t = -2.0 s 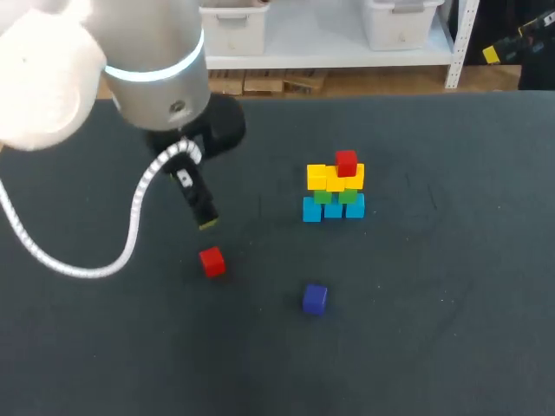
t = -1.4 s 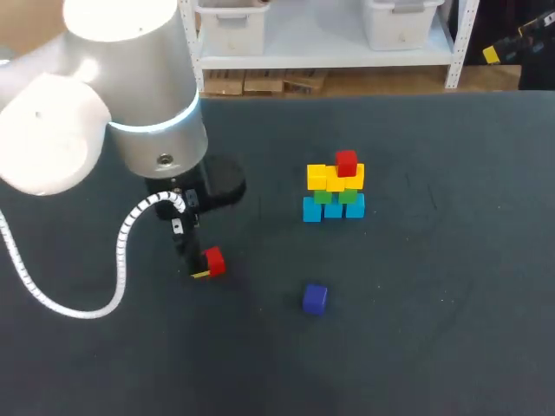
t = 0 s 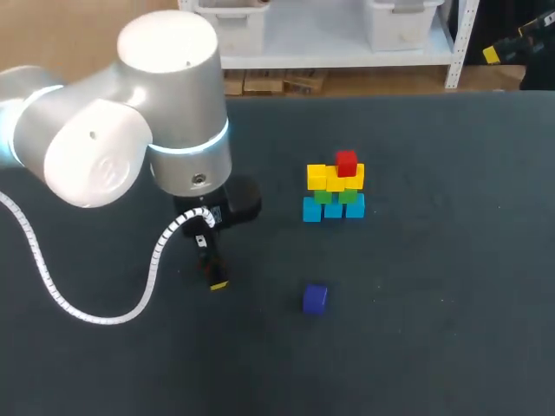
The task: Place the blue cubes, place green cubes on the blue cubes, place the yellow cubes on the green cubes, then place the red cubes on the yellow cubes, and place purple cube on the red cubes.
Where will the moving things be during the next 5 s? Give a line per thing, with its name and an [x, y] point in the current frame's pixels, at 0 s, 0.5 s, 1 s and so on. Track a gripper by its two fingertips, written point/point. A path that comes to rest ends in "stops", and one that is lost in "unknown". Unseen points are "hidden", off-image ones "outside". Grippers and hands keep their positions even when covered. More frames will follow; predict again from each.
red cube: [212, 262] [216, 264] [214, 232] [217, 184] [249, 162] [274, 145] [293, 137] [299, 132] [302, 137] [308, 148] [317, 155]
robot's left gripper: [203, 246]/[216, 285] [206, 259]/[211, 273] [206, 220]/[209, 235] [209, 174]/[210, 190] [245, 147]/[244, 163] [271, 131]/[270, 147] [289, 123]/[288, 139] [296, 118]/[295, 133] [296, 123]/[294, 138] [306, 135]/[303, 149] [314, 148]/[313, 160]

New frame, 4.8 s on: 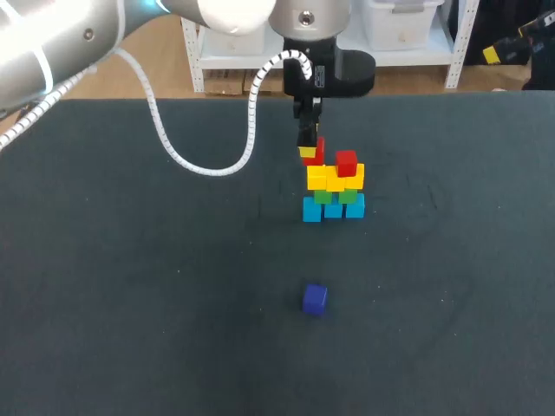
red cube: [313, 151] [322, 161] [327, 168] [328, 169] [327, 168] stops
robot's left gripper: [310, 140]/[308, 153] [318, 150]/[318, 162] [326, 159]/[325, 170] [324, 158]/[324, 169] [323, 156]/[323, 167] [324, 157]/[325, 168] [325, 154]/[326, 165] [325, 154]/[325, 165] [326, 154]/[326, 165] [324, 149]/[323, 174] [320, 138]/[320, 173]

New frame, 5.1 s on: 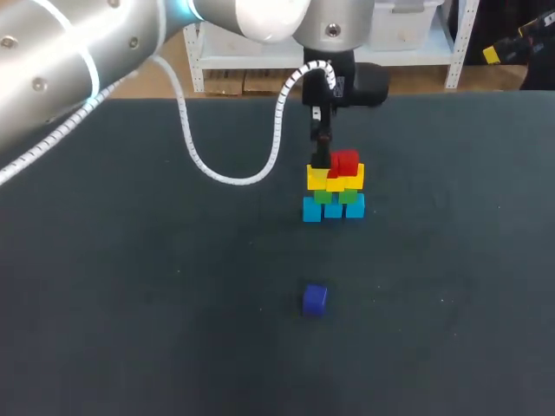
robot's left gripper: [319, 138]/[319, 174] [312, 161]/[304, 199] [327, 198]/[305, 238] [319, 233]/[287, 271] [313, 250]/[289, 292] [313, 249]/[289, 291] [320, 254]/[307, 299] [323, 274]/[313, 323] [326, 279]/[319, 324] [318, 271]/[309, 316] [316, 287]/[313, 304]

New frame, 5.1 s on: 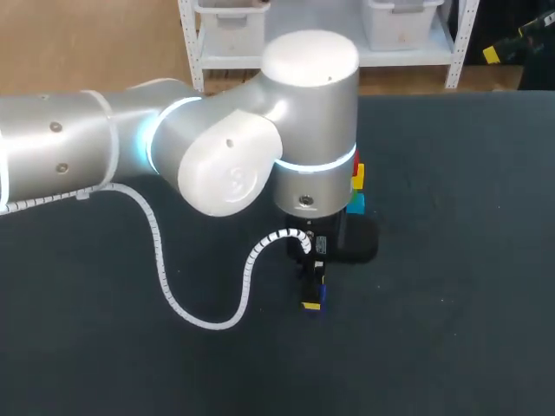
purple cube: [314, 298] [296, 276] [291, 241] [304, 209] [323, 178] [338, 163] [345, 157] [343, 155] stops
robot's left gripper: [316, 289]/[313, 304] [299, 267]/[294, 282] [288, 235]/[287, 251] [301, 196]/[302, 210] [322, 170]/[323, 182] [337, 157]/[337, 169] [345, 153]/[346, 165] [343, 152]/[345, 163] [340, 148]/[342, 159] stops

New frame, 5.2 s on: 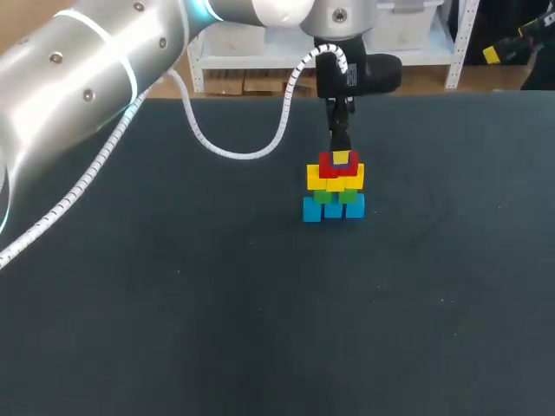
robot's left gripper: [340, 147]/[341, 160] [339, 142]/[341, 164] [340, 142]/[342, 160] [340, 144]/[342, 159] [340, 146]/[341, 156] [341, 145]/[342, 156] [340, 143]/[342, 160] [339, 135]/[342, 165] [339, 137]/[342, 161] [340, 141]/[342, 155] [340, 142]/[341, 155]

